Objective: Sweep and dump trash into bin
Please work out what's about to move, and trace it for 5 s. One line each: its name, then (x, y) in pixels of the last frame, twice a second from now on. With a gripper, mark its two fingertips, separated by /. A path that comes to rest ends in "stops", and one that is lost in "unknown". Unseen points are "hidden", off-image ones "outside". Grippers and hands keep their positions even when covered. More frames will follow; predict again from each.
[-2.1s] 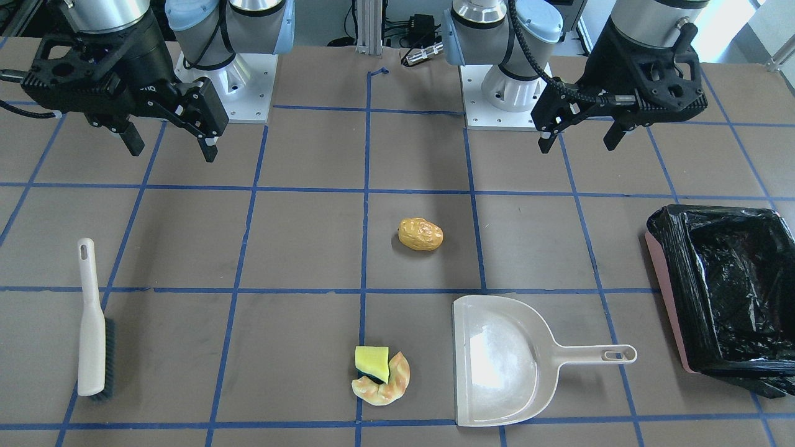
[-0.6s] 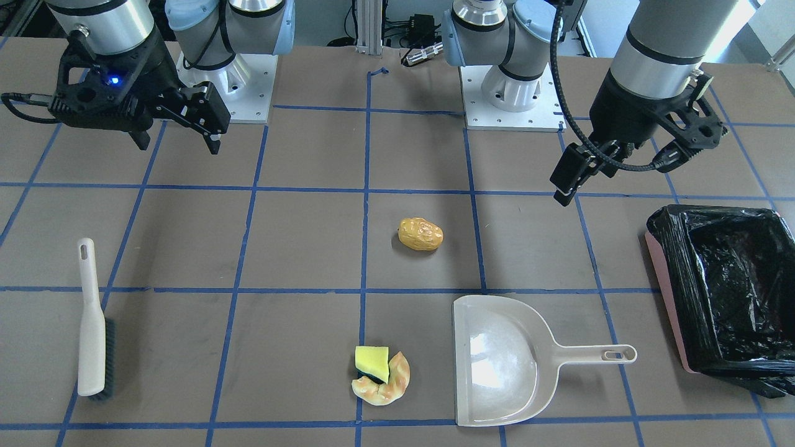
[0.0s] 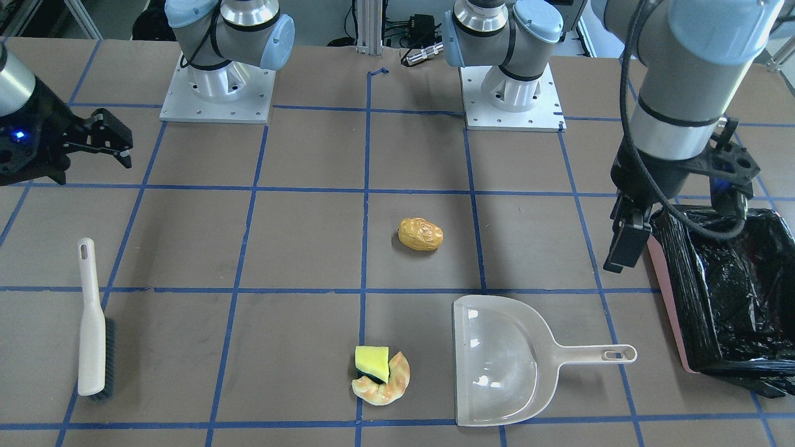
white hand brush: (93, 328) (93, 328) (93, 328) (93, 328) (94, 330) (95, 332) (121, 331) (192, 322) (263, 313) (309, 316) (350, 321)
yellow sponge piece: (371, 363) (371, 363) (371, 363) (371, 363) (371, 363) (371, 363) (371, 363) (371, 363) (371, 363) (380, 364) (391, 367)
small croissant: (385, 384) (385, 384) (385, 384) (385, 384) (385, 384) (385, 384) (385, 384) (385, 384) (385, 384) (394, 385) (405, 388)
robot's left gripper: (617, 225)/(611, 271) (637, 306)/(649, 362) (631, 356)/(650, 415) (611, 338)/(626, 392) (597, 332)/(609, 383) (589, 326)/(600, 376) (588, 333)/(596, 369) (600, 343)/(604, 361) (599, 340)/(603, 359) (579, 333)/(581, 352) (578, 338)/(580, 357)
robot's right gripper: (126, 167)/(65, 181) (71, 206)/(10, 224) (99, 241)/(47, 259) (113, 247)/(65, 260) (106, 252)/(73, 261) (98, 255)/(83, 259) (110, 257)/(94, 260) (216, 241)/(200, 242) (290, 233)/(275, 232) (327, 239)/(313, 238) (356, 245)/(343, 245)

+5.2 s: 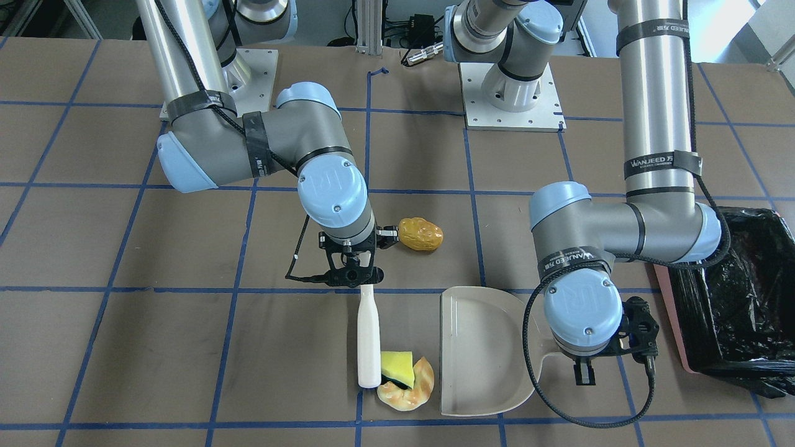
white hand brush: (368, 323) (410, 328) (450, 333) (421, 323) (391, 288) (360, 237) (357, 210) (371, 197) (381, 196) (391, 202) (422, 213)
beige dustpan: (499, 351) (499, 351) (498, 351) (495, 353) (494, 350) (496, 344) (494, 311) (490, 264) (489, 246) (489, 243) (498, 259)
golden brown potato: (420, 235) hidden hidden (420, 235) (420, 235) (420, 235) (418, 233) (416, 231) (413, 232) (409, 236) (448, 243)
yellow sponge piece: (396, 368) (442, 368) (487, 368) (479, 368) (479, 365) (484, 360) (483, 327) (479, 278) (478, 259) (479, 256) (488, 271)
small croissant: (410, 389) (454, 389) (497, 390) (494, 390) (495, 387) (499, 382) (497, 348) (490, 297) (490, 277) (492, 273) (501, 288)
robot's left gripper: (578, 339)/(580, 357) (578, 339)/(581, 357) (578, 339)/(581, 357) (573, 340)/(575, 358) (571, 340)/(573, 358) (571, 337)/(574, 356) (581, 294)/(584, 312) (560, 253)/(563, 268) (556, 231)/(558, 244) (555, 232)/(559, 246) (572, 244)/(576, 258)
robot's right gripper: (372, 249)/(359, 249) (412, 249)/(399, 251) (441, 252)/(427, 255) (422, 250)/(409, 252) (383, 217)/(369, 217) (371, 167)/(358, 164) (385, 132)/(373, 128) (399, 126)/(387, 123) (404, 130)/(393, 127) (414, 136)/(402, 134) (444, 151)/(431, 150)

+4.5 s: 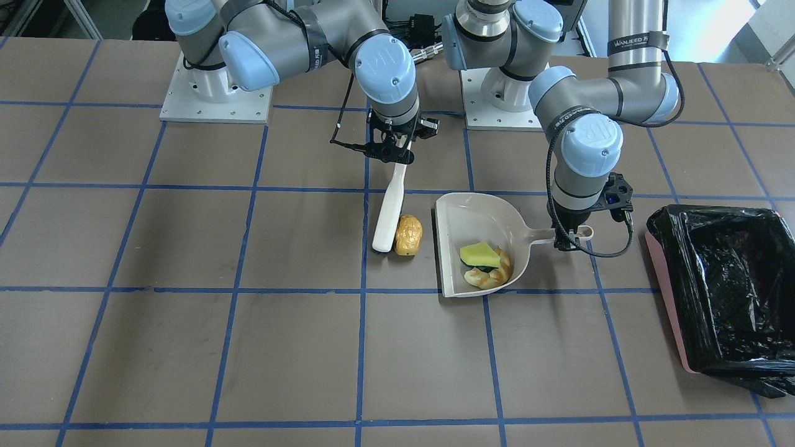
white hand brush: (391, 202) (423, 214) (448, 221) (467, 224) (431, 223) (388, 221) (311, 232) (208, 252) (153, 289) (101, 328) (83, 341)
beige dustpan: (489, 243) (498, 259) (500, 265) (496, 265) (492, 264) (488, 262) (493, 263) (547, 277) (637, 276) (730, 274) (770, 281)
golden brown potato: (409, 236) (450, 243) (477, 244) (494, 240) (490, 240) (484, 241) (489, 240) (543, 249) (638, 245) (735, 241) (776, 248)
yellow sponge piece: (479, 256) (488, 272) (492, 277) (492, 276) (486, 276) (478, 276) (482, 278) (544, 292) (642, 288) (742, 283) hidden
small croissant: (492, 273) (502, 289) (504, 295) (501, 293) (497, 294) (492, 294) (499, 297) (561, 317) (659, 314) (758, 310) hidden
robot's left gripper: (556, 233)/(559, 246) (573, 244)/(576, 259) (569, 246)/(573, 260) (565, 245)/(568, 259) (561, 245)/(564, 260) (557, 245)/(560, 260) (567, 247)/(571, 263) (622, 253)/(629, 270) (730, 253)/(742, 270) outside outside
robot's right gripper: (415, 137)/(403, 135) (444, 151)/(432, 151) (455, 156)/(443, 156) (474, 160)/(462, 161) (457, 161)/(444, 161) (409, 152)/(396, 151) (324, 152)/(310, 151) (236, 169)/(220, 167) (141, 206)/(125, 206) (114, 255)/(98, 254) (107, 266)/(92, 265)

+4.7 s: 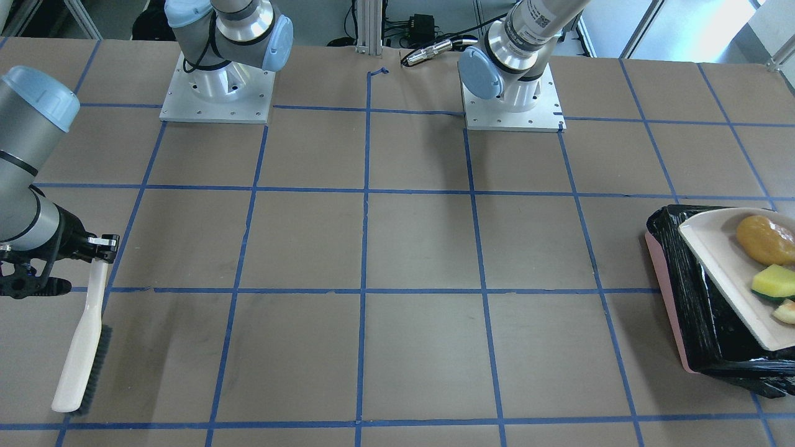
beige dustpan: (760, 273) (774, 284) (788, 295) (788, 286) (788, 276) (786, 279) (784, 296) (782, 312) (748, 326) (661, 334) (581, 343)
golden brown potato: (766, 240) (780, 252) (794, 264) (791, 251) (788, 238) (774, 232) (749, 236) (724, 239) (708, 241) stops
yellow sponge piece: (774, 282) hidden hidden hidden hidden (781, 263) (767, 274) (753, 285) (744, 292) hidden hidden
small croissant: (790, 309) hidden hidden hidden hidden (790, 278) hidden hidden hidden hidden hidden
robot's left gripper: outside outside outside outside outside outside outside outside outside (788, 345)/(794, 366) (678, 349)/(681, 369)
robot's right gripper: (111, 259)/(95, 259) (106, 268)/(91, 267) (107, 267)/(92, 267) (110, 267)/(82, 266) (109, 264)/(55, 262) (78, 225)/(14, 221) (67, 160)/outside (152, 149)/(77, 140) (214, 150)/(140, 146) (218, 153)/(144, 151) (219, 154)/(145, 152)

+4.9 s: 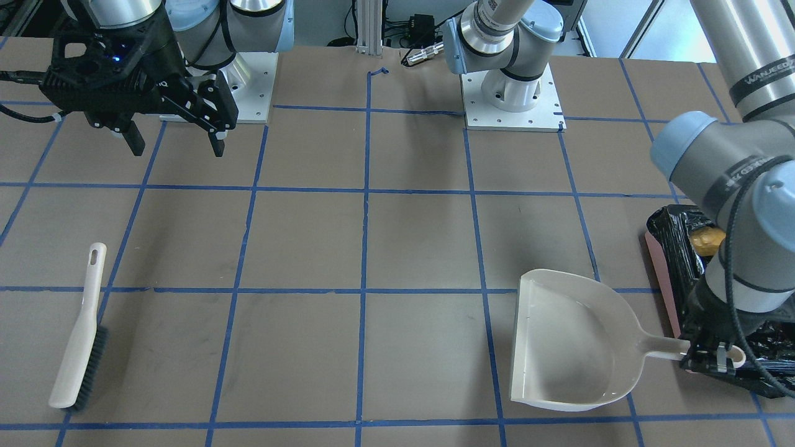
beige dustpan: (584, 341) (560, 358) (537, 374) (521, 378) (516, 372) stops
robot's left gripper: (685, 347)/(689, 367) (635, 369)/(639, 389) (613, 376)/(618, 396) (602, 366)/(606, 385) (597, 359)/(601, 378) (598, 360)/(602, 379) (593, 357)/(599, 382) (592, 352)/(594, 379) (608, 315)/(571, 341) (576, 265)/(526, 280) (587, 220)/(529, 223)

